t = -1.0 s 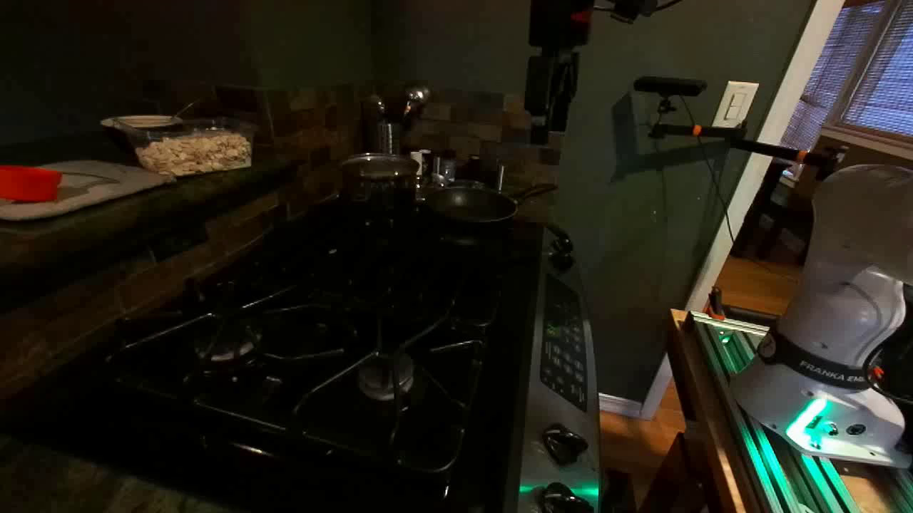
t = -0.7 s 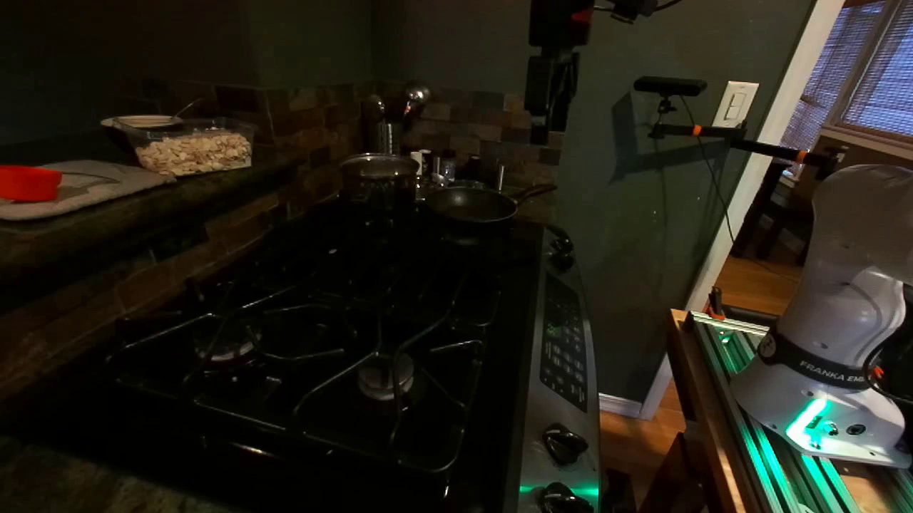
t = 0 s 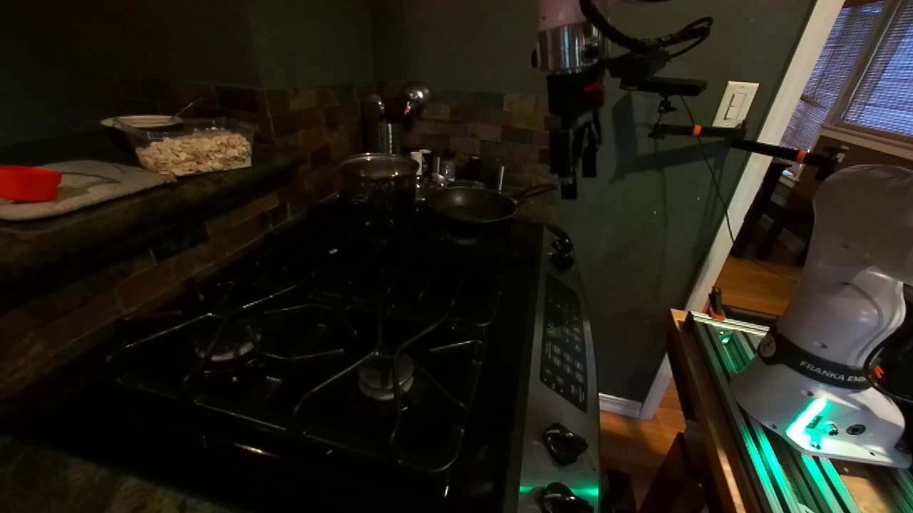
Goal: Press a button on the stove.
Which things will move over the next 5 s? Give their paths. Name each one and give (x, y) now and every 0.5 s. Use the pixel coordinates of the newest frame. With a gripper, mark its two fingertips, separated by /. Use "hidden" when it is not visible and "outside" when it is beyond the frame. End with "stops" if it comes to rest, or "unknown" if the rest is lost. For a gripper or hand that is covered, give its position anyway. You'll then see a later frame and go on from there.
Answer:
gripper: (587, 174)/(569, 194) (611, 229)/(599, 247) (598, 271)/(595, 275) (597, 279)/(597, 279) (592, 308)/(592, 308) (585, 315)/(585, 315) stops

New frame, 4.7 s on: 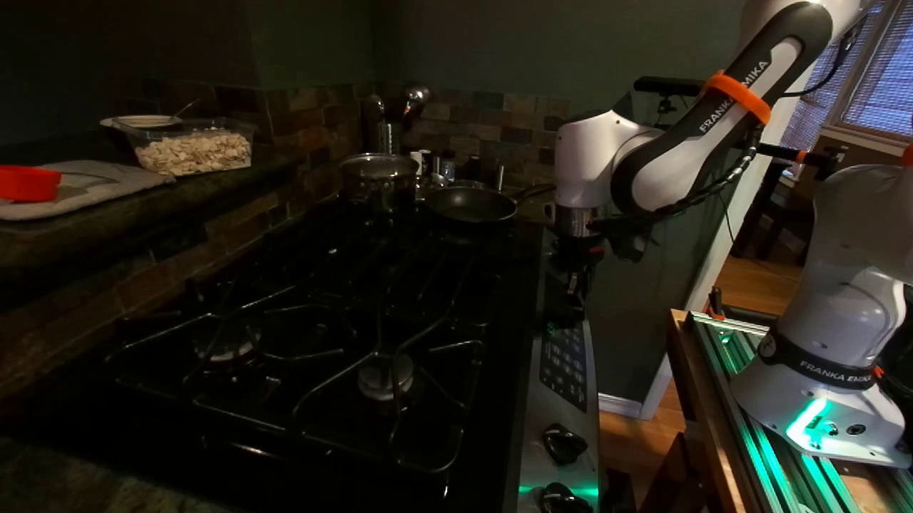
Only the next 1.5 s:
gripper: (579, 317)/(579, 317) (579, 317)/(579, 317) (597, 301)/(597, 301) (605, 295)/(608, 304)

